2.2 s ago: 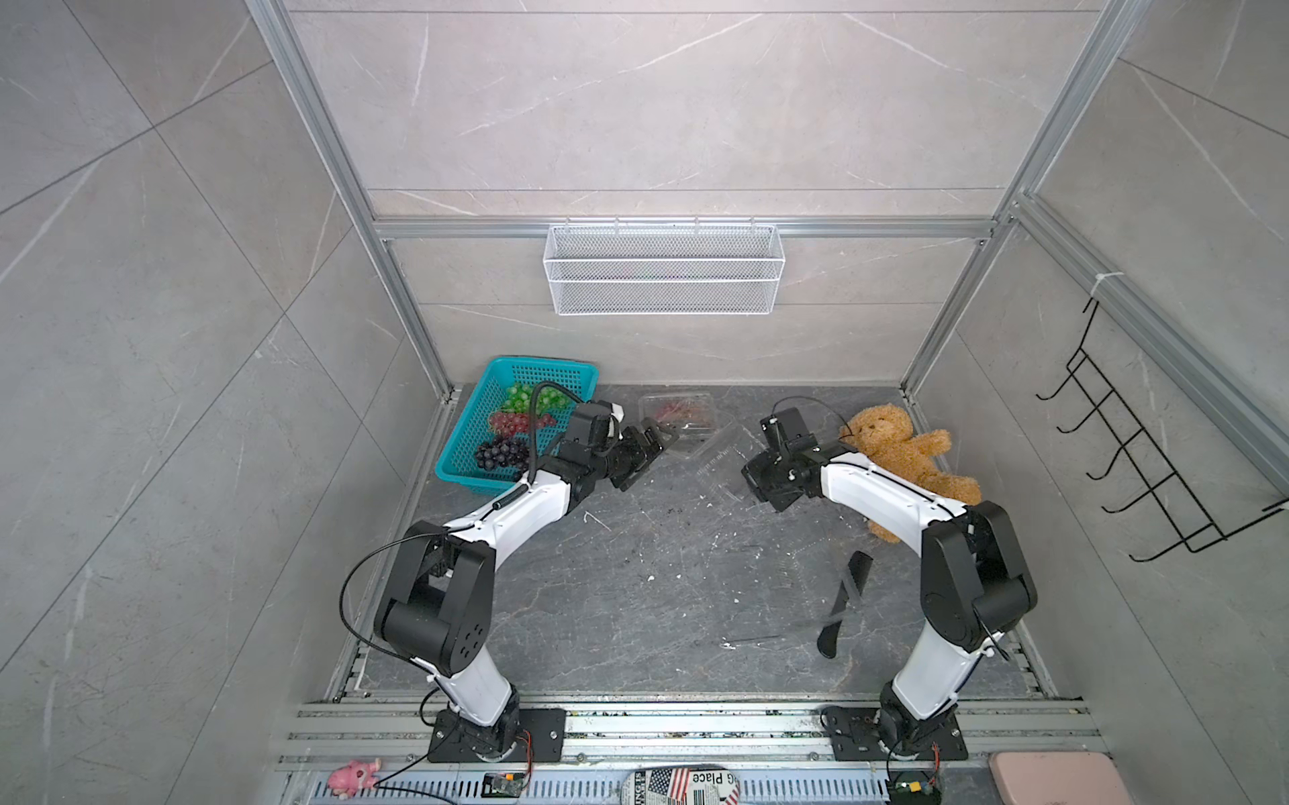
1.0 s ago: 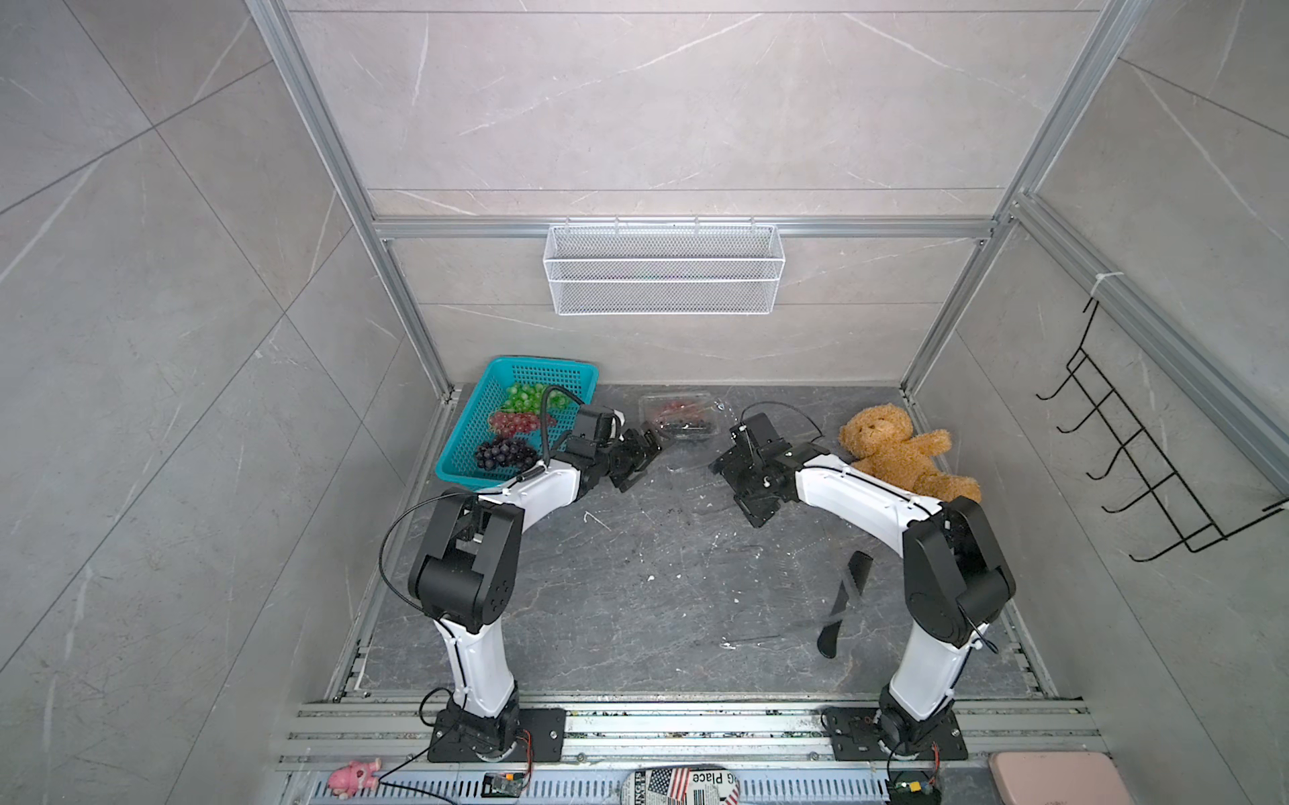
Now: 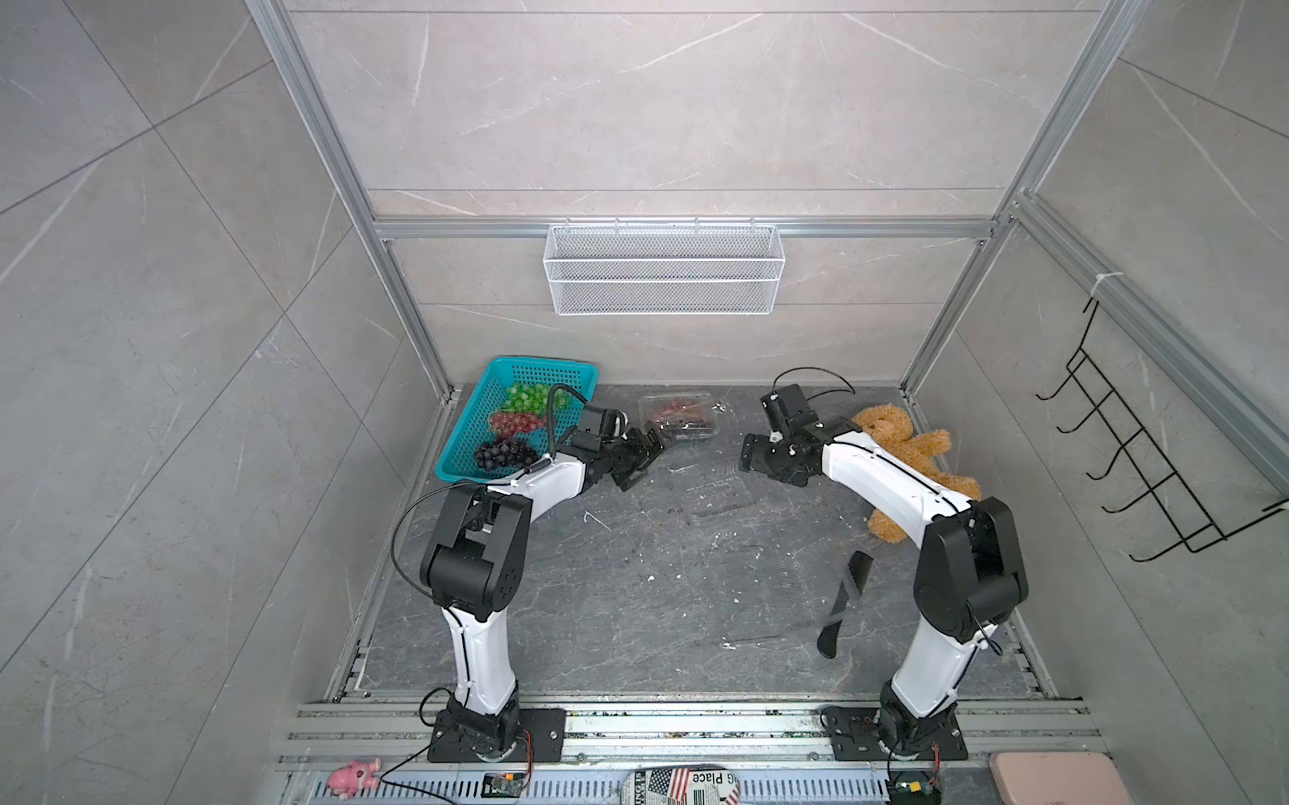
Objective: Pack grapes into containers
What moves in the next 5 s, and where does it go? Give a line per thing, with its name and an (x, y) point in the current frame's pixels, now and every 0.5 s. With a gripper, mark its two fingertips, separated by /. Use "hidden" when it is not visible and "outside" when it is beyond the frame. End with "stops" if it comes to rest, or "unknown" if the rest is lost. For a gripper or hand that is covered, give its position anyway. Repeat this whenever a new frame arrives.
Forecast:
robot's left gripper: (648, 470)/(676, 442) (652, 474)/(678, 445) (657, 457)/(684, 429) (647, 452)/(674, 424) (641, 460)/(669, 432) (625, 450)/(661, 427) (535, 437)/(581, 419) (480, 466)/(522, 442) (482, 468)/(520, 445) (499, 465)/(520, 450) (514, 455)/(519, 452)
robot's right gripper: (743, 462)/(781, 472) (752, 481)/(769, 482) (744, 475)/(750, 475) (725, 463)/(732, 464) (718, 464)/(734, 467) (704, 450)/(745, 458) (668, 422)/(709, 422) (595, 455)/(635, 443) (593, 459)/(632, 447) (592, 460)/(632, 448) (601, 468)/(640, 457)

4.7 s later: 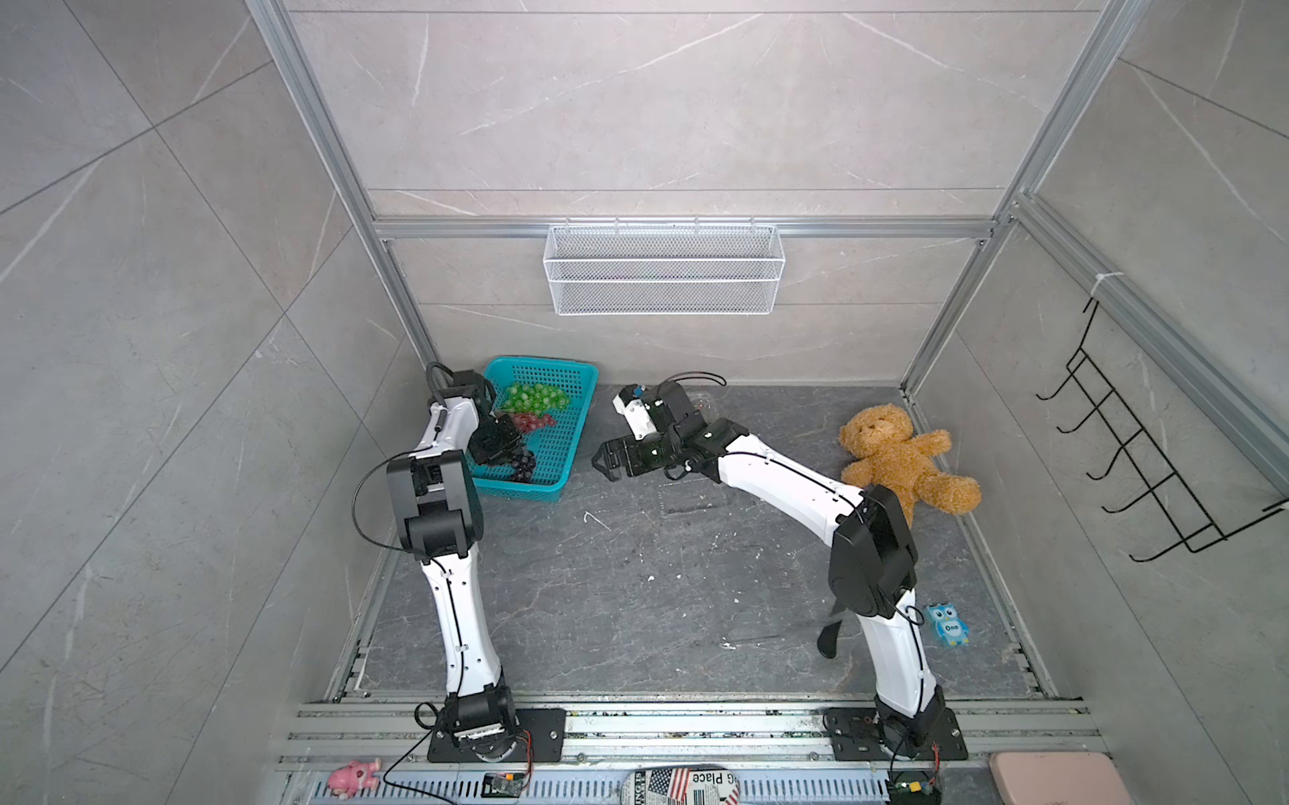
dark purple grape bunch: (512, 461) (515, 458) (517, 440) (550, 439) (604, 440) (652, 450) (691, 472) (699, 482) stops
robot's left gripper: (508, 459)/(518, 452) (516, 452)/(520, 450) (511, 428)/(515, 425) (522, 416)/(526, 413) (569, 408)/(573, 406) (668, 434)/(673, 433) (696, 459)/(701, 458) (699, 466)/(703, 465) (705, 477)/(713, 476) (704, 473)/(722, 469) (696, 473)/(727, 466)
robot's right gripper: (594, 463)/(633, 451) (606, 466)/(645, 456) (615, 453)/(654, 447) (629, 446)/(668, 443) (678, 438)/(717, 441) (734, 459)/(774, 469) (745, 468)/(785, 479) stops

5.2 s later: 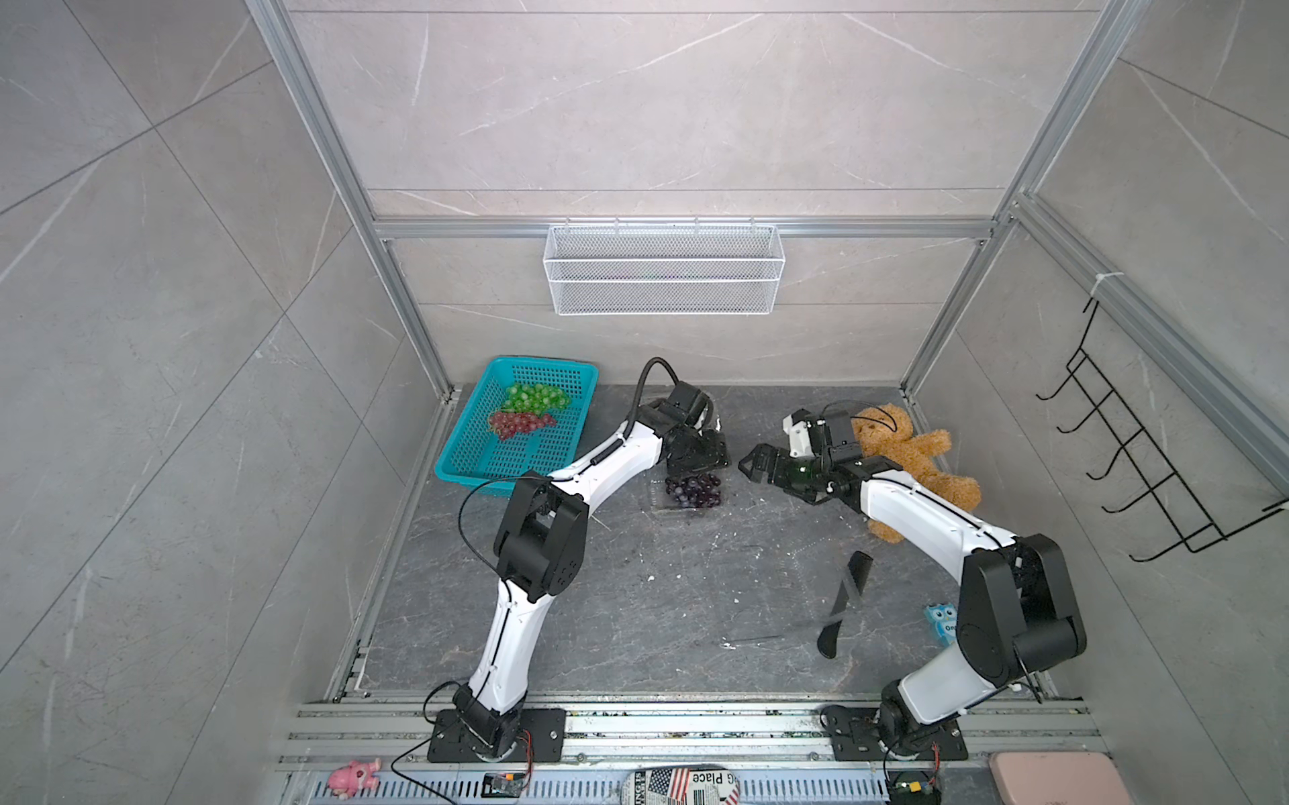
red grape bunch: (522, 423) (522, 423) (522, 423) (522, 423) (522, 423) (522, 423) (530, 421) (543, 418) (556, 415) stops
teal plastic basket: (520, 425) (520, 425) (520, 425) (520, 425) (520, 425) (518, 425) (524, 423) (535, 421) stops
green grape bunch: (534, 398) (534, 398) (534, 398) (534, 398) (534, 398) (534, 398) (541, 397) (554, 395) (566, 392) stops
robot's left gripper: (699, 470)/(730, 462) (691, 452)/(725, 440) (645, 435)/(691, 423) (533, 433)/(579, 414) (488, 446)/(519, 420) (485, 438)/(508, 416) (489, 434)/(509, 417) (515, 429)/(532, 414) (541, 435)/(559, 419) (513, 414)/(534, 400) (523, 429)/(541, 417)
robot's right gripper: (740, 466)/(778, 480) (740, 468)/(777, 482) (713, 458)/(753, 465) (669, 448)/(714, 441) (626, 444)/(671, 431) (605, 442)/(648, 428) (608, 438)/(650, 425) (614, 446)/(655, 435) stops

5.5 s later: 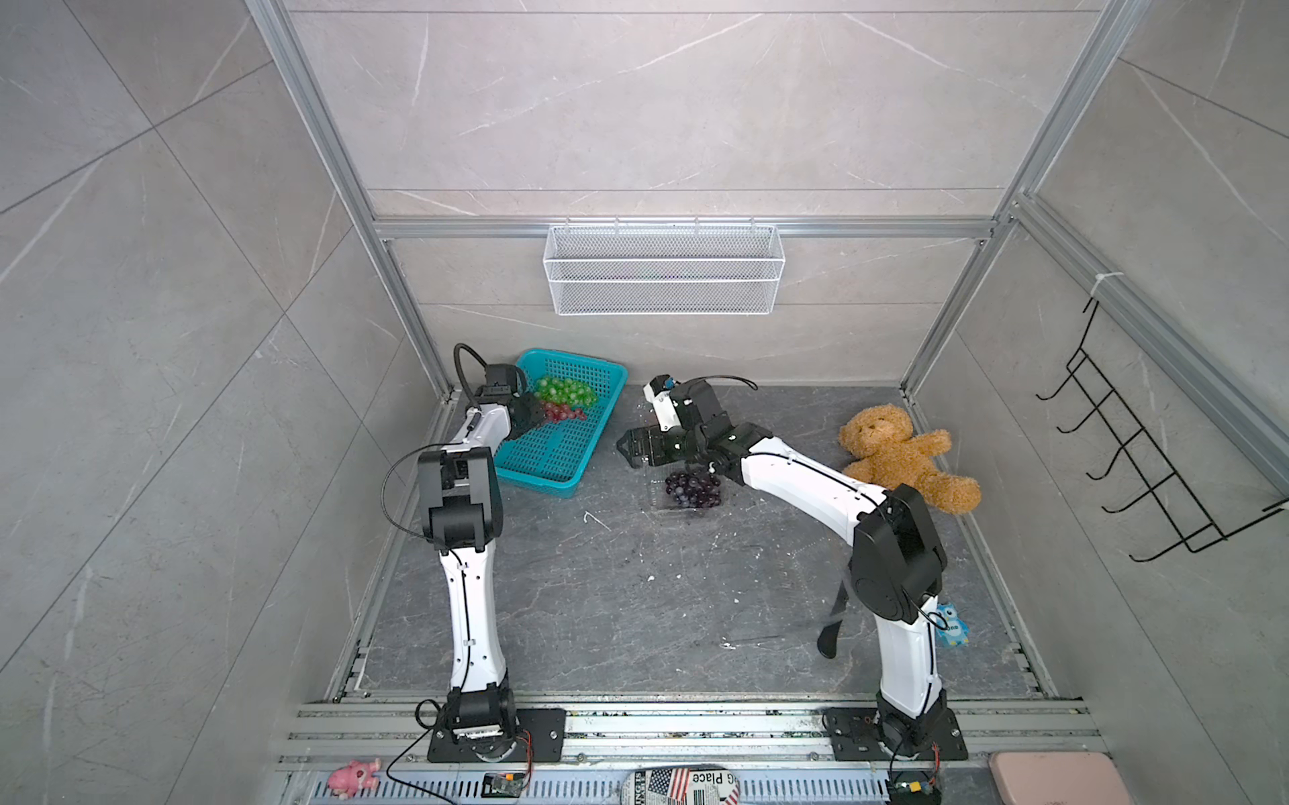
red grape bunch: (558, 415) (558, 415) (558, 415) (548, 415) (550, 413) (604, 427) (651, 458) (663, 479) stops
robot's left gripper: (524, 423)/(540, 412) (532, 416)/(537, 412) (537, 417)/(538, 416) (534, 400)/(535, 400) (537, 398)/(538, 398) (594, 403)/(595, 403) (644, 444)/(645, 443) (658, 466)/(659, 465) (661, 470)/(662, 470) stops
robot's right gripper: (619, 445)/(659, 437) (621, 444)/(661, 436) (620, 444)/(660, 436) (624, 448)/(664, 442) (636, 448)/(678, 443) (686, 453)/(729, 454) (715, 478)/(759, 481) (715, 481)/(759, 485) (712, 483)/(754, 488) (711, 486)/(753, 491) (703, 467)/(745, 473)

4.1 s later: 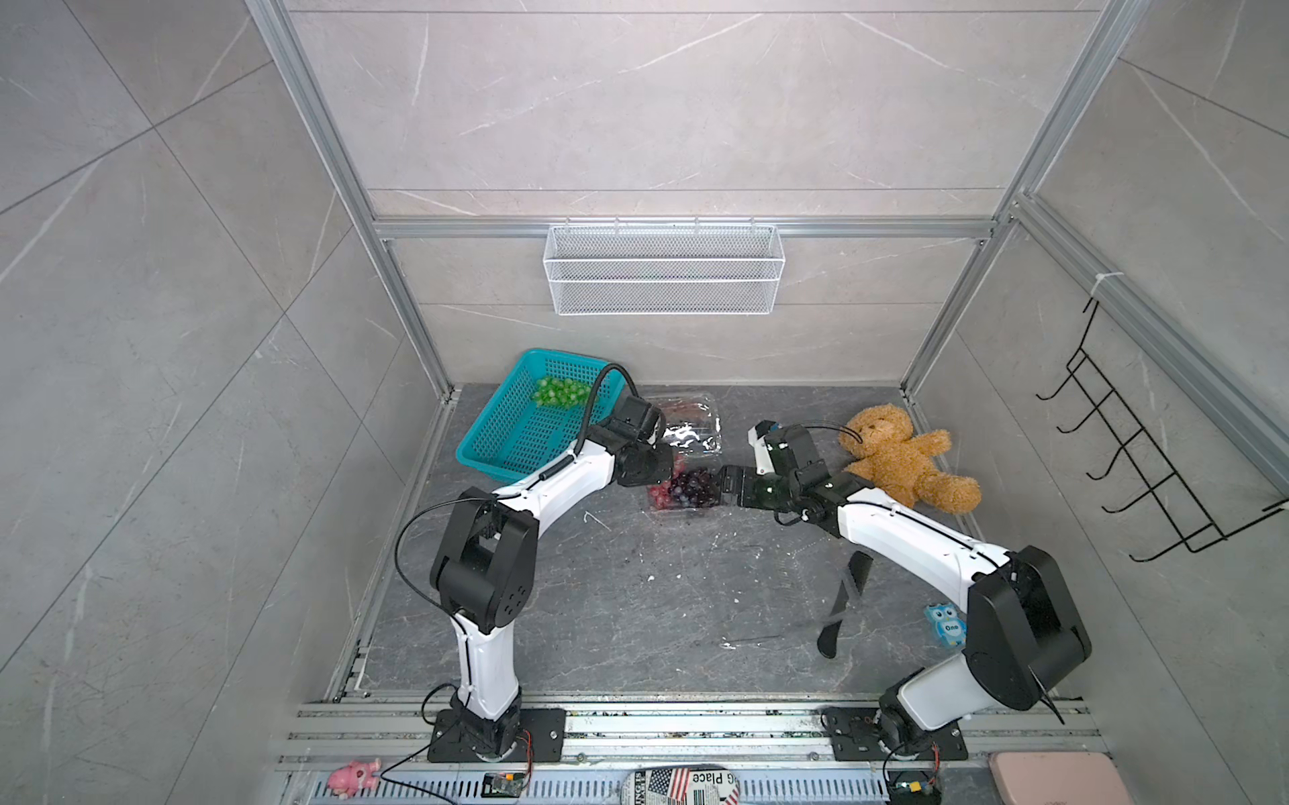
robot's left gripper: (663, 473)/(665, 473) (665, 473)/(669, 472) (662, 472)/(673, 470) (655, 461)/(674, 457) (624, 463)/(654, 451) (615, 459)/(651, 442) (614, 459)/(655, 440) (615, 437)/(654, 418) (624, 428)/(661, 409) (633, 430)/(668, 411) (640, 421)/(674, 402)
robot's right gripper: (712, 484)/(754, 488) (709, 483)/(751, 488) (701, 465)/(743, 471) (685, 463)/(728, 467) (677, 443)/(720, 447) (680, 460)/(723, 461) (682, 465)/(726, 465) (687, 457)/(732, 458) (713, 463)/(752, 467) (723, 475)/(741, 478) (718, 470)/(726, 471)

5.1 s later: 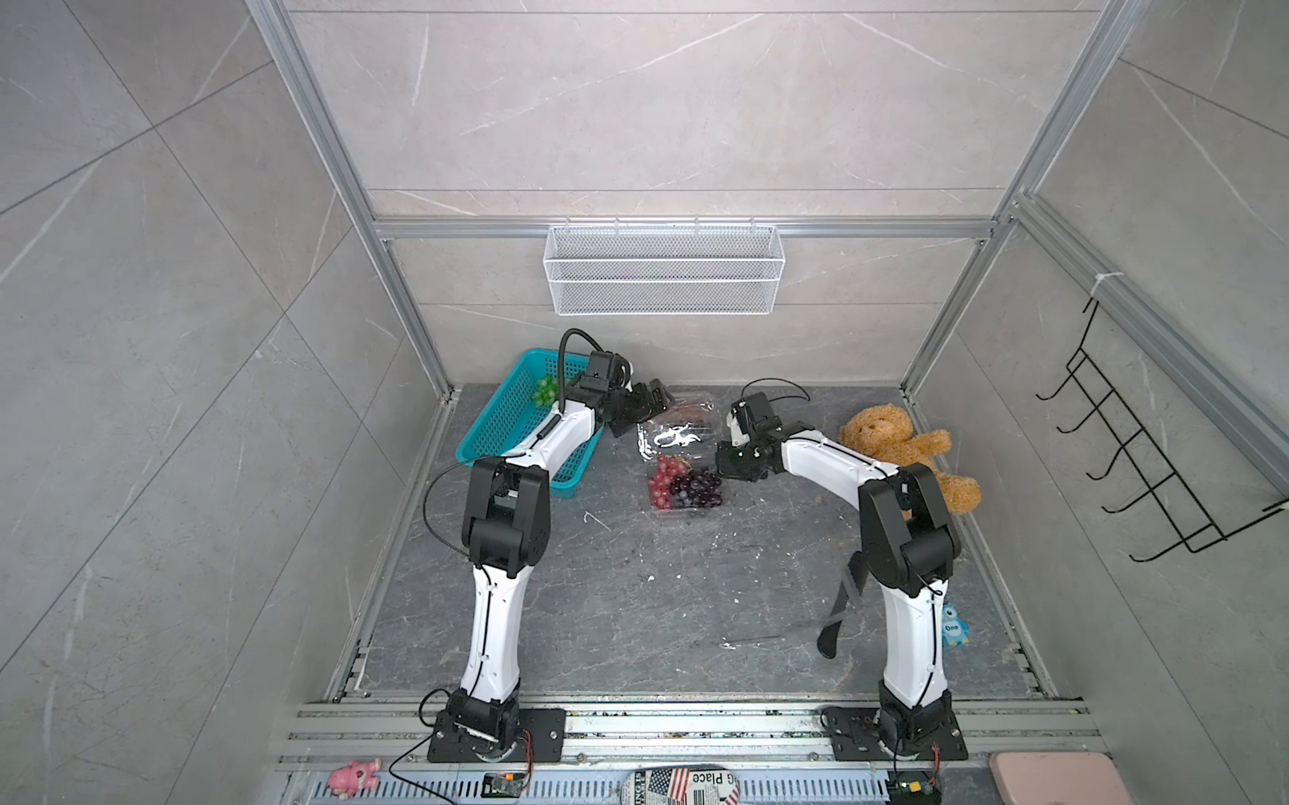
robot's left gripper: (641, 420)/(674, 401) (641, 420)/(675, 403) (644, 424)/(677, 409) (645, 421)/(678, 406) (645, 423)/(678, 408) (636, 421)/(669, 406) (631, 397)/(665, 384) (644, 404)/(675, 390) (657, 410)/(687, 396) (660, 417)/(690, 405) (672, 430)/(704, 419)
robot's right gripper: (718, 469)/(724, 469) (715, 464)/(721, 464) (708, 458)/(724, 458) (719, 472)/(735, 473) (725, 480)/(731, 480) (726, 465)/(728, 465) (727, 465)/(729, 465) (727, 466)/(729, 465) (721, 466)/(734, 464) (728, 452)/(760, 453) (729, 436)/(767, 448)

